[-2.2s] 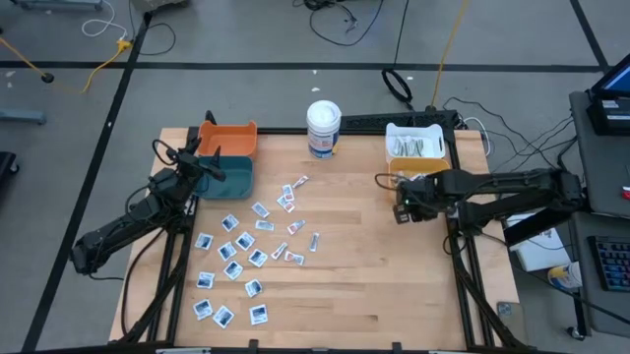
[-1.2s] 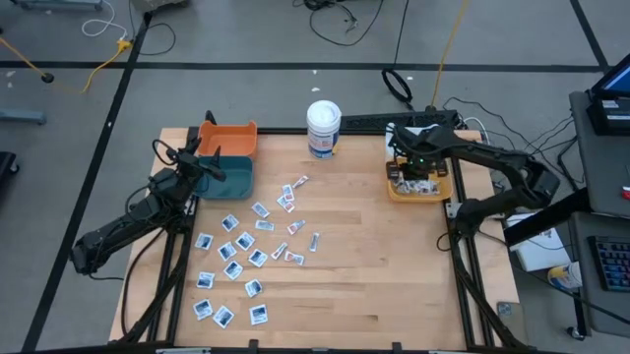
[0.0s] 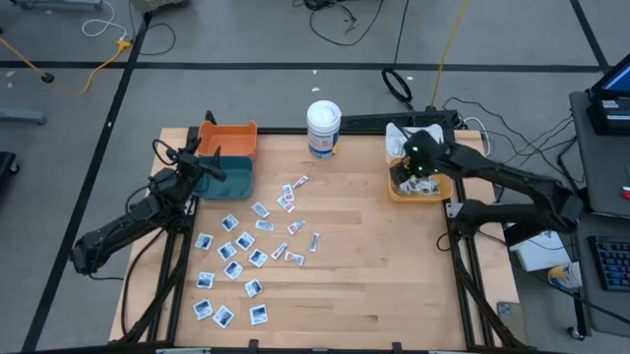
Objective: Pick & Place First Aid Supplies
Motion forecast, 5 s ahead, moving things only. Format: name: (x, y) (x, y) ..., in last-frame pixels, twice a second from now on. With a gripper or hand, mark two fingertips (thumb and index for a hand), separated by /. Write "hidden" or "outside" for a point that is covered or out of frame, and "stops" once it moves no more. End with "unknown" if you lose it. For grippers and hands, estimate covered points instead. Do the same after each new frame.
robot's left gripper: (202, 137)/(220, 145) (202, 137)/(220, 145) (202, 137)/(220, 145) (202, 137)/(220, 145) (202, 137)/(220, 145) (202, 137)/(220, 145) (202, 136)/(219, 142) (210, 139)/(225, 148) (231, 157)/(246, 165) (241, 168)/(257, 178) (272, 160)/(284, 170)
robot's right gripper: (395, 166)/(407, 161) (398, 163)/(408, 153) (404, 164)/(415, 152) (413, 156)/(426, 146) stops

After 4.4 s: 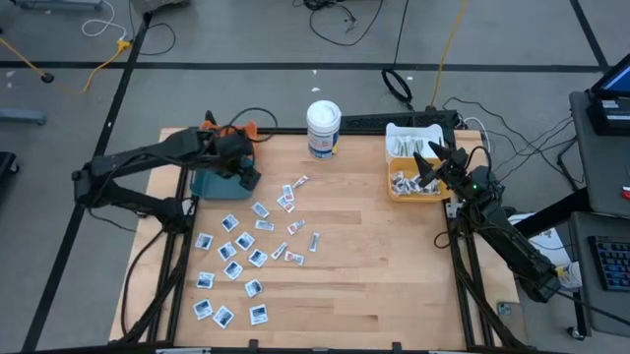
human hand: outside outside outside outside outside outside outside outside (197, 352)/(165, 351) (182, 352)/(133, 351) (200, 349)/(167, 325)
robot's left gripper: (239, 167)/(254, 177) (266, 161)/(280, 172) (281, 165)/(292, 174) (294, 173)/(304, 181) (298, 181)/(306, 190) (298, 184)/(302, 188) (291, 180)/(291, 180) (266, 178)/(266, 178) (238, 149)/(238, 149) (221, 139)/(221, 139) (227, 148)/(227, 148)

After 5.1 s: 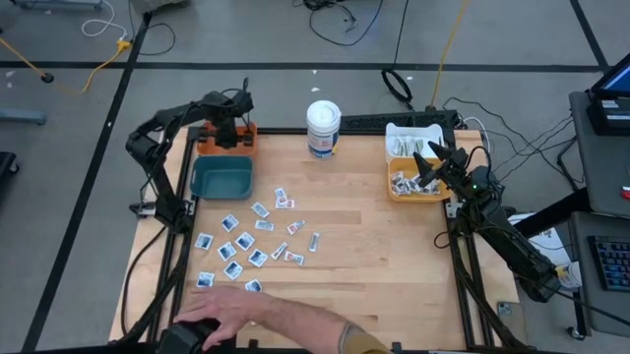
human hand: (204, 348)/(174, 320) (196, 351)/(165, 325) (196, 352)/(158, 342) (202, 352)/(162, 351) outside outside outside outside outside outside outside
robot's left gripper: (228, 149)/(228, 149) (222, 144)/(231, 145) (224, 138)/(237, 137) (255, 148)/(265, 149) (274, 189)/(282, 196) (274, 225)/(280, 233) (272, 244)/(278, 253) (271, 249)/(278, 258) (274, 249)/(281, 257) (276, 253)/(277, 254) (280, 238)/(280, 239)

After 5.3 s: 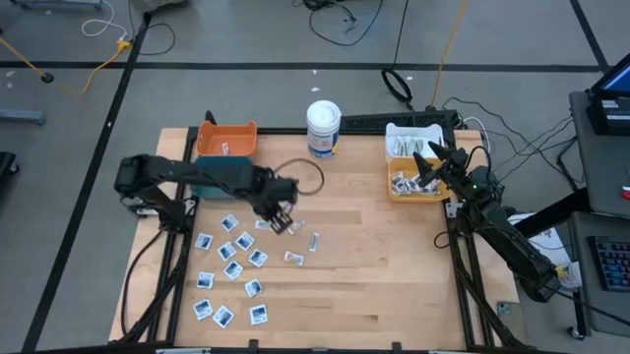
robot's left gripper: (273, 212)/(273, 212) (257, 170)/(257, 170) (229, 138)/(229, 138) (244, 146)/(244, 146) (242, 144)/(245, 145) (239, 136)/(250, 136) (269, 164)/(280, 167) (280, 209)/(291, 214) (293, 225)/(304, 230) (302, 231)/(313, 236) (307, 242)/(318, 248)

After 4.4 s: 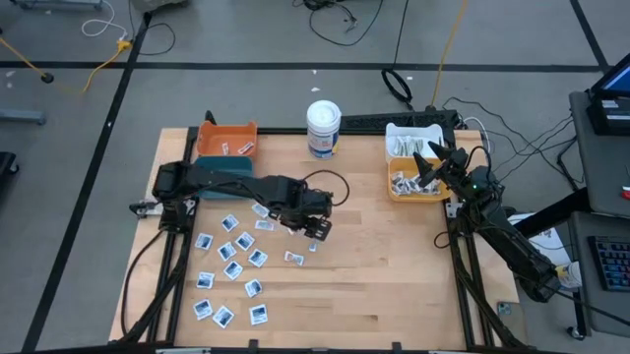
small white ointment packet: (314, 242) hidden hidden hidden hidden hidden hidden (225, 124) (233, 140) stops
human hand: outside outside outside outside outside outside (169, 352)/(144, 342) (148, 352)/(109, 347) (174, 352)/(136, 348) (179, 352)/(142, 348) (174, 352)/(137, 347)
robot's left gripper: (302, 228)/(314, 233) (307, 241)/(318, 247) (310, 243)/(315, 245) (309, 245)/(309, 245) (298, 221)/(298, 221) (273, 177)/(273, 177) (245, 140)/(245, 140) (224, 125)/(224, 125) (233, 140)/(233, 140) (232, 143)/(236, 144) (233, 132)/(244, 133)

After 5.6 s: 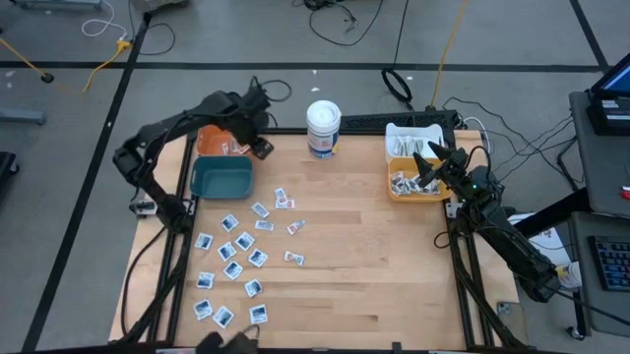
robot's left gripper: (254, 145)/(262, 152) (269, 177)/(277, 186) (273, 206)/(282, 214) (279, 216)/(287, 224) (295, 218)/(303, 227) (297, 220)/(303, 227) (299, 226)/(299, 226) (299, 213)/(299, 213) (278, 177)/(278, 177) (247, 137)/(247, 137) (234, 127)/(234, 127)

